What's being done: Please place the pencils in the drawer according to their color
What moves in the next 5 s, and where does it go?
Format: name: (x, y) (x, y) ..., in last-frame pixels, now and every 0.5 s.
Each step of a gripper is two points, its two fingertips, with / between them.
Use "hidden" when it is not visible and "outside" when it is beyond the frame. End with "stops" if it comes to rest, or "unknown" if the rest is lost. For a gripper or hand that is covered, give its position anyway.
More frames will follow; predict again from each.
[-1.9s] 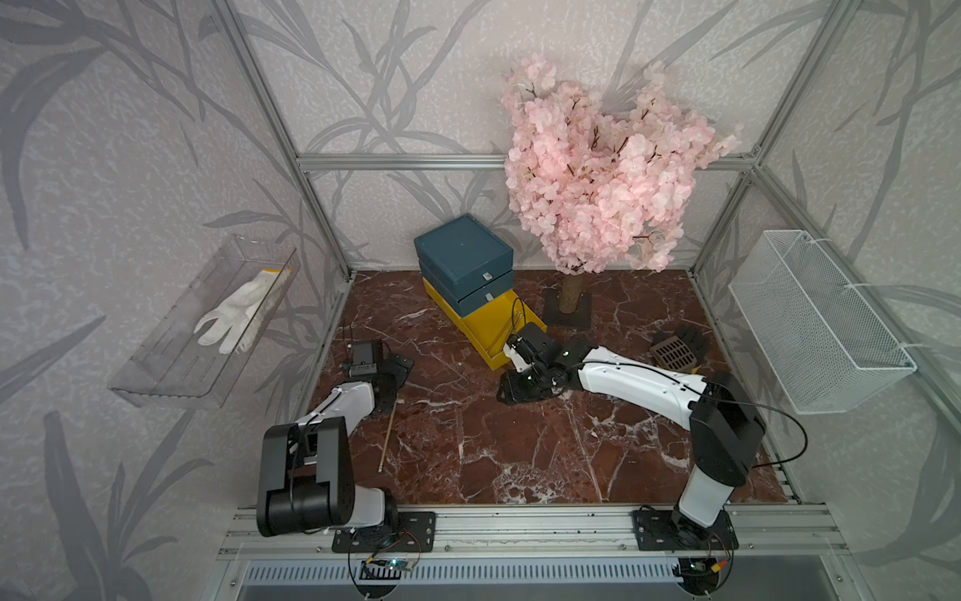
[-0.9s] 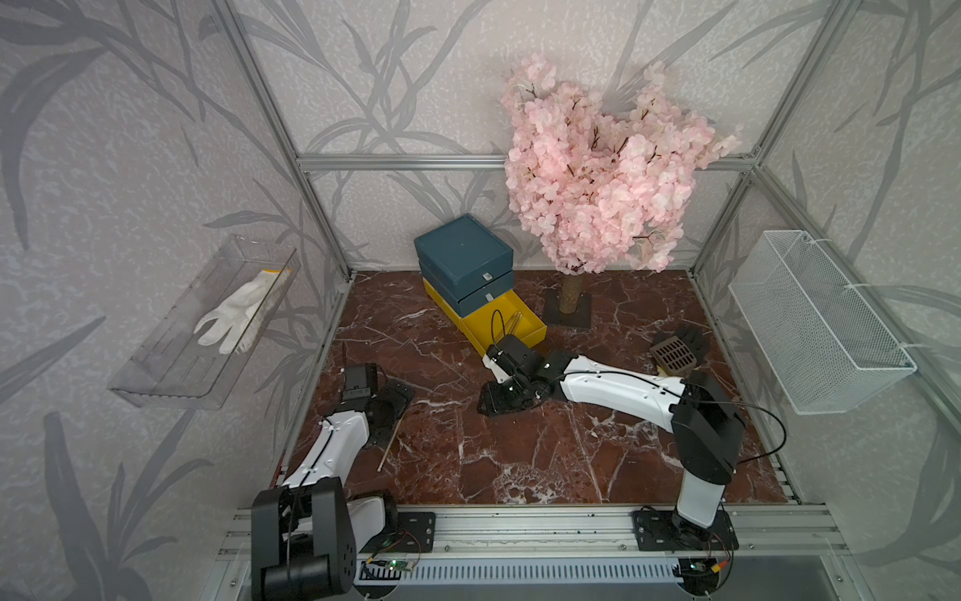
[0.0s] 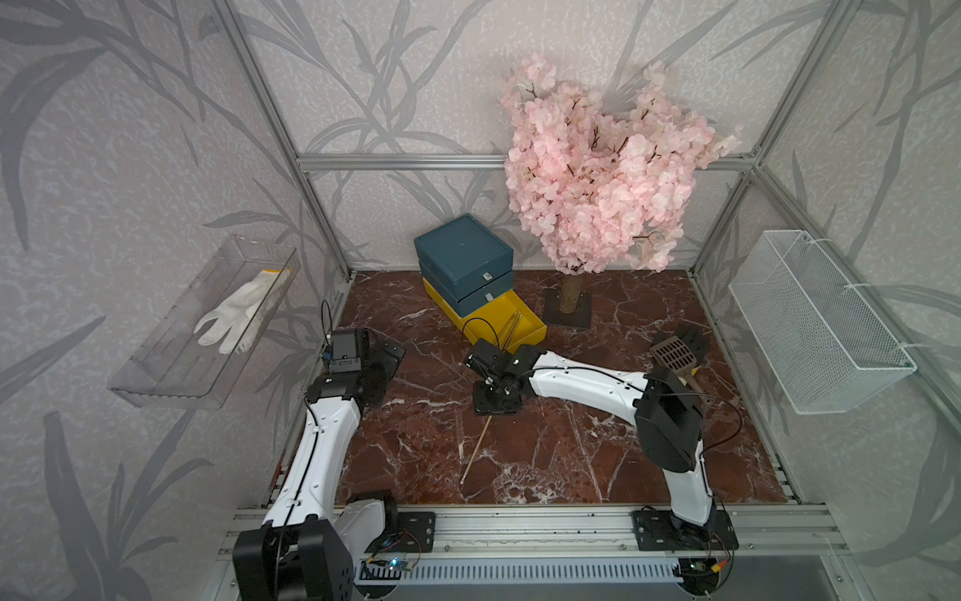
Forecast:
yellow pencil: (476, 448) (484, 453) (493, 458) (488, 437) (499, 382) (510, 328) (509, 331) stops
robot's right gripper: (477, 410)/(494, 411) (489, 431)/(506, 432) (496, 436)/(498, 436) (492, 411)/(494, 412) (514, 340)/(516, 341) (512, 298)/(513, 299) (509, 316)/(510, 316) (505, 314)/(522, 320) (508, 312)/(525, 318) (490, 312)/(506, 318) (491, 311)/(507, 316)

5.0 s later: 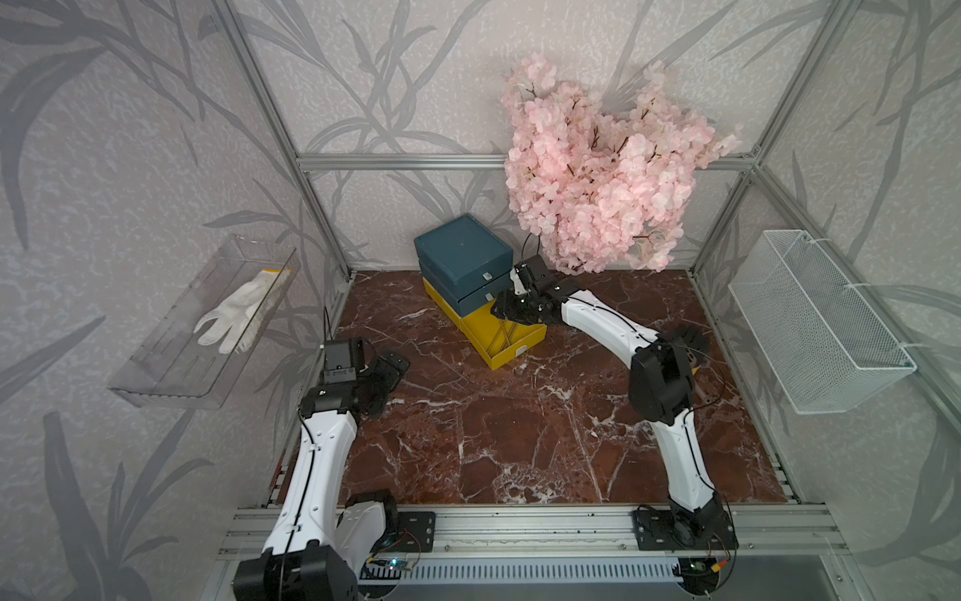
robot's left gripper: (386, 396)/(406, 361) (371, 462)/(388, 419) (357, 472)/(354, 427) (345, 452)/(356, 406) (340, 409)/(357, 368) (377, 451)/(377, 409) (357, 490)/(353, 445) (331, 516)/(323, 474) (332, 515)/(327, 473) (325, 495)/(327, 453) (363, 431)/(380, 396)
robot's right gripper: (491, 311)/(507, 316) (495, 356)/(511, 358) (491, 392)/(508, 391) (452, 424)/(469, 414) (439, 463)/(454, 445) (449, 428)/(466, 417) (480, 411)/(498, 405) (488, 413)/(507, 408) (492, 406)/(511, 402) (505, 393)/(524, 392) (514, 394)/(534, 395)

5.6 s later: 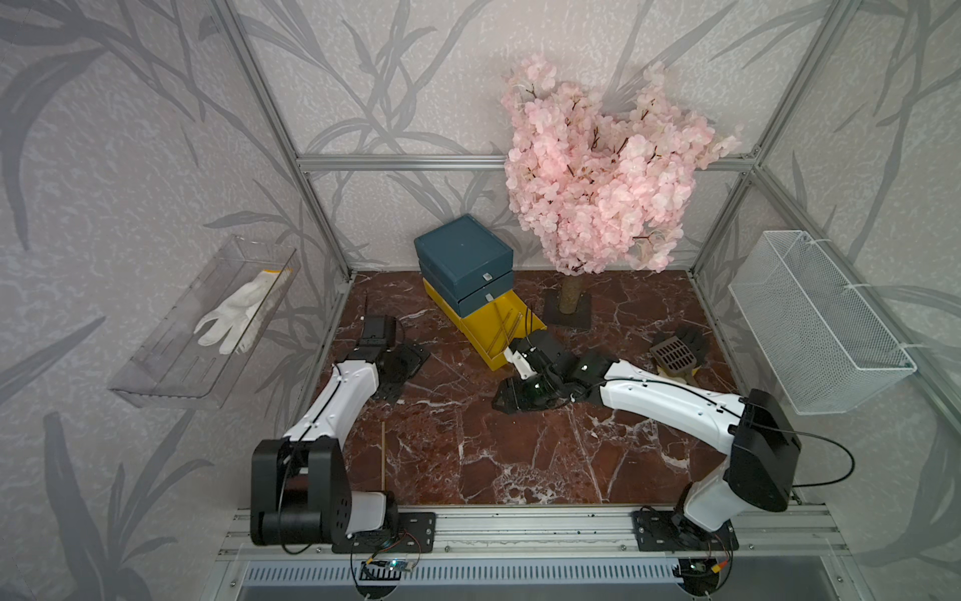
yellow pencil: (383, 460) (383, 460) (383, 460) (425, 456) (463, 455) (474, 459) (476, 460) (478, 462) (482, 459) (492, 424) (501, 355)
robot's left gripper: (400, 390)/(423, 359) (366, 452)/(389, 414) (373, 461)/(396, 423) (421, 444)/(440, 409) (425, 392)/(444, 358) (372, 415)/(390, 377) (368, 419)/(384, 380) (366, 423)/(382, 383) (369, 424)/(385, 384) (380, 415)/(396, 377) (394, 404)/(413, 368)
robot's right gripper: (493, 406)/(512, 404) (497, 416)/(516, 413) (514, 394)/(532, 392) (522, 387)/(540, 387) (501, 415)/(521, 415) (480, 439)/(503, 439) (476, 447)/(496, 445) (472, 456)/(487, 455) (481, 458)/(484, 458) (489, 416)/(492, 416) (502, 337)/(504, 338)

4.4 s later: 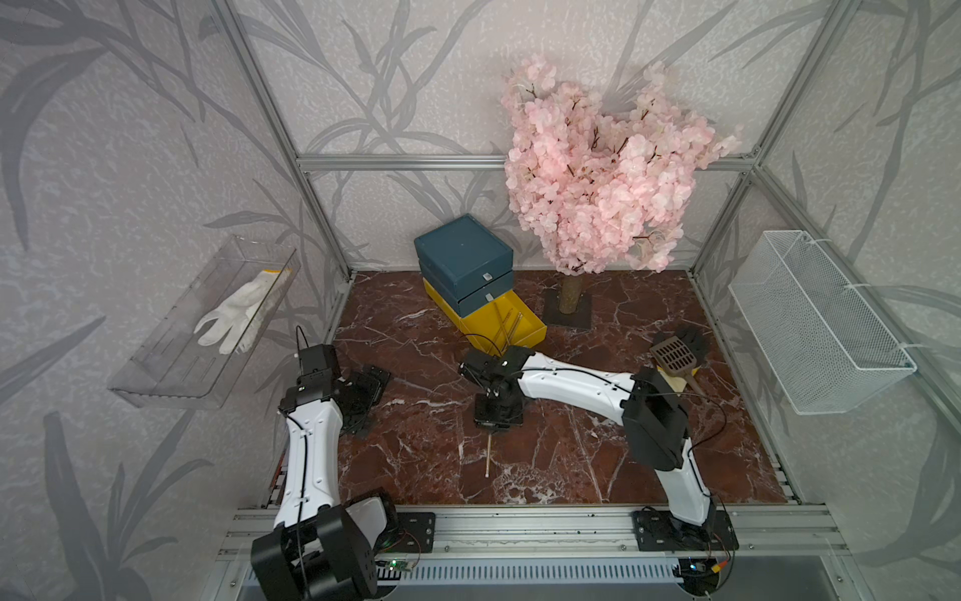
yellow pencil: (490, 440) (502, 358) (501, 346) (500, 336) (500, 335) (499, 334) (490, 324) hidden hidden hidden hidden
yellow drawer: (495, 325) (495, 325) (495, 325) (495, 325) (495, 325) (495, 324) (487, 316) (470, 299) stops
robot's left gripper: (377, 417)/(393, 378) (395, 407)/(414, 371) (392, 390)/(411, 354) (394, 369)/(413, 334) (394, 303)/(413, 271) (418, 277)/(441, 250) (422, 285)/(446, 259) (427, 286)/(452, 262) (425, 281)/(452, 257) (388, 301)/(422, 278) (376, 338)/(417, 333)
robot's right gripper: (489, 431)/(491, 431) (503, 350)/(505, 351) (503, 314)/(505, 315) (493, 318)/(510, 327) (518, 315)/(532, 329) (545, 349)/(545, 349) (514, 338)/(514, 339) (488, 309)/(488, 309) (498, 318)/(506, 334) (566, 315)/(586, 338) (636, 331)/(674, 344)

